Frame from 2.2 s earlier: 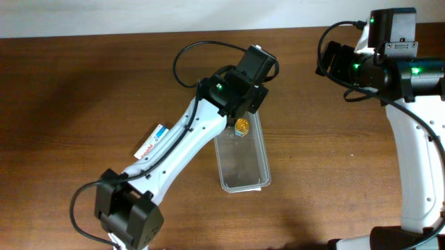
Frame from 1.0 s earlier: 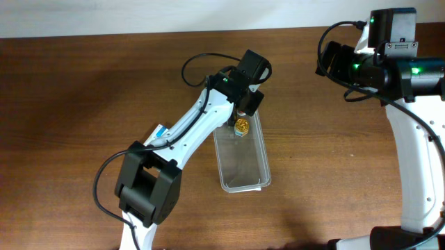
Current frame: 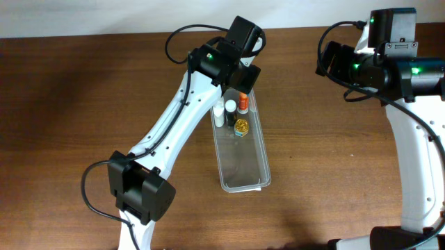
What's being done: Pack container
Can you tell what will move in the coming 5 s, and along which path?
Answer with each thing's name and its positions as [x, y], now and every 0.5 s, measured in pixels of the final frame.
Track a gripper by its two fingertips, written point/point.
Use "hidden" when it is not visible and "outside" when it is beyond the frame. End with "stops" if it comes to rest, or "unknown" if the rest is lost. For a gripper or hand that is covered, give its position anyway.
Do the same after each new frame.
orange tube: [243, 99] [243, 98] [243, 98] [243, 98] [241, 100] [242, 103] [237, 98] [236, 97] stops
robot's left gripper: [232, 69]/[250, 78] [241, 68]/[259, 77] [242, 70]/[254, 76] [245, 75]/[252, 78] [243, 78]/[250, 81] [243, 86]/[250, 89] [238, 83]/[245, 87] [236, 87]/[243, 91] stops

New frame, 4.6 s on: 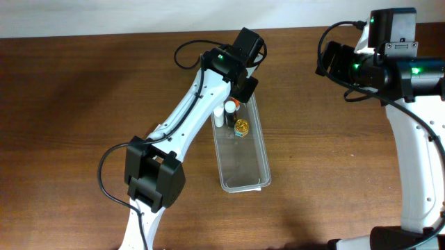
white Panadol box: [154, 144] [154, 144] [154, 144] [154, 144] [154, 144] [153, 144] [162, 134] [202, 128] [247, 144] [240, 156] [247, 158]
robot's left gripper: [234, 86]/[244, 92] [232, 84]/[243, 89] [195, 73]/[217, 79] [139, 106]/[168, 108] [144, 139]/[169, 145] [147, 148]/[160, 151] [150, 134]/[161, 134] [203, 128]/[214, 129] [246, 139]/[258, 140] [234, 158]/[245, 156] [231, 160]/[247, 156]

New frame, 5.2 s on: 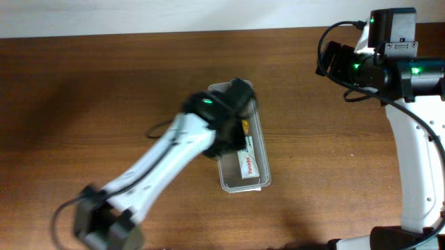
robot's left gripper: [223, 152]/[239, 148] [113, 123]/[150, 109] [84, 125]/[122, 108] [84, 125]/[121, 108] [83, 125]/[121, 108] [83, 124]/[121, 107] [83, 124]/[121, 107] [83, 124]/[121, 107] [83, 124]/[121, 107] [83, 124]/[121, 107] [72, 131]/[112, 113]
robot's right gripper: [319, 59]/[355, 71] [319, 59]/[355, 71] [319, 59]/[355, 71] [319, 59]/[355, 71] [328, 66]/[368, 73] [342, 128]/[386, 131] [327, 166]/[365, 168] [322, 170]/[358, 172] [318, 168]/[353, 170] stops

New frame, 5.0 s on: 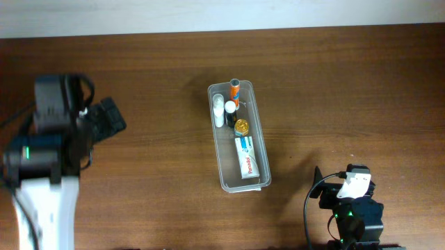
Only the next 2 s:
robot's left gripper: [72, 131]/[112, 113] [86, 177]/[121, 159] [98, 189]/[130, 172] [101, 184]/[132, 168] [101, 184]/[132, 168]

